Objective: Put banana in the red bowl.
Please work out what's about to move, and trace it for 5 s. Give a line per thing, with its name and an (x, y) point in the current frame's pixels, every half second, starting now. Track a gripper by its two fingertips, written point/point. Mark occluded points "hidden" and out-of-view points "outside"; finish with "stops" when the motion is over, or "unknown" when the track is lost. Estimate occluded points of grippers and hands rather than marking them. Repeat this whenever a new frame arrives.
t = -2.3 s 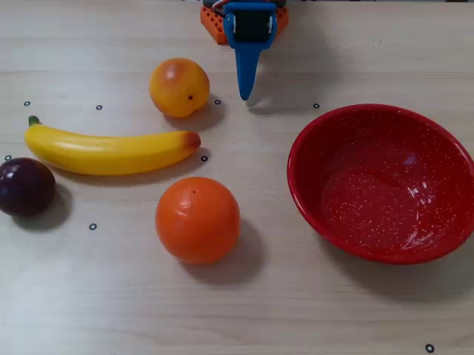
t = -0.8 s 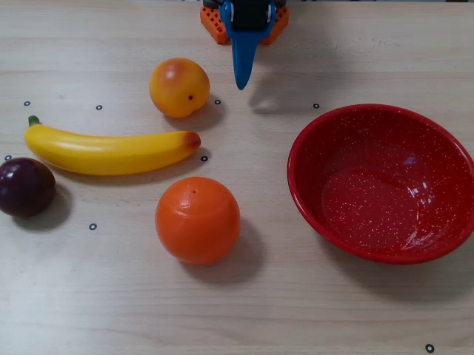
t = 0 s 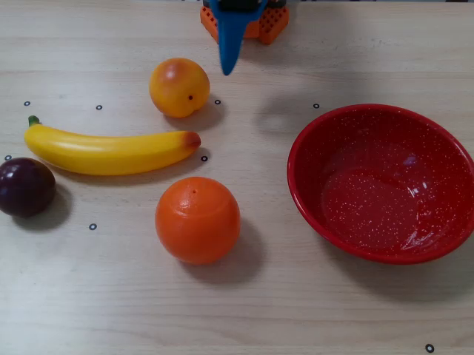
yellow banana: (110, 152) (110, 152) (110, 152) (110, 152) (110, 152) (110, 152) (110, 152) (104, 157) (96, 163) (90, 168) (93, 158)
dark purple plum: (24, 187) (24, 187) (24, 187) (24, 187) (24, 187) (24, 187) (24, 187) (17, 206) (8, 231) (1, 251) (1, 252)
yellow-red peach: (179, 87) (179, 87) (179, 87) (179, 87) (179, 87) (179, 87) (179, 87) (179, 86) (178, 85) (176, 81) (173, 78)
blue robot gripper: (227, 74)/(227, 72) (190, 75)/(191, 72) (140, 93)/(142, 83) (103, 121)/(107, 84) (105, 143)/(98, 98) (118, 164)/(98, 113) (136, 184)/(103, 128) (135, 189)/(104, 138) (128, 189)/(104, 147) (123, 190)/(104, 154) (125, 182)/(107, 146)

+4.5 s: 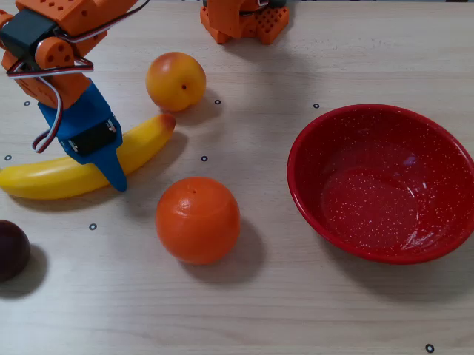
yellow banana: (90, 168) (93, 158) (93, 157) (99, 155) (81, 128) (84, 104) (108, 75) (201, 45) (311, 34) (358, 66) (379, 119)
blue robot gripper: (123, 190)/(104, 154) (125, 182)/(107, 146) (121, 183)/(107, 146) (123, 184)/(110, 146) (100, 163)/(86, 126) (98, 143)/(83, 104) (136, 110)/(116, 72) (248, 64)/(209, 37) (366, 34)/(308, 17) (411, 59)/(350, 44) (426, 110)/(369, 93)

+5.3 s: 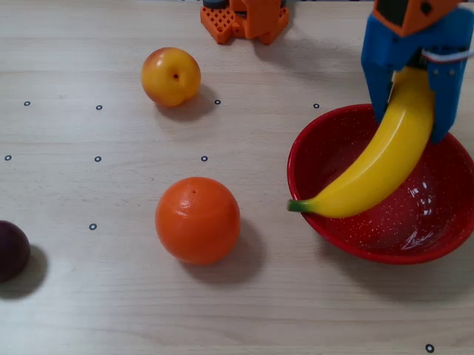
yellow banana: (391, 150) (382, 163) (376, 171) (380, 175) (392, 161) (401, 166) (401, 163) stops
blue robot gripper: (435, 141)/(380, 123) (427, 157)/(375, 138) (419, 168)/(370, 149) (420, 172)/(372, 154) (434, 172)/(368, 155) (449, 170)/(373, 157) (396, 134)/(370, 133) (333, 74)/(321, 76) (297, 75)/(291, 76) (269, 92)/(265, 91) (246, 105)/(244, 103)

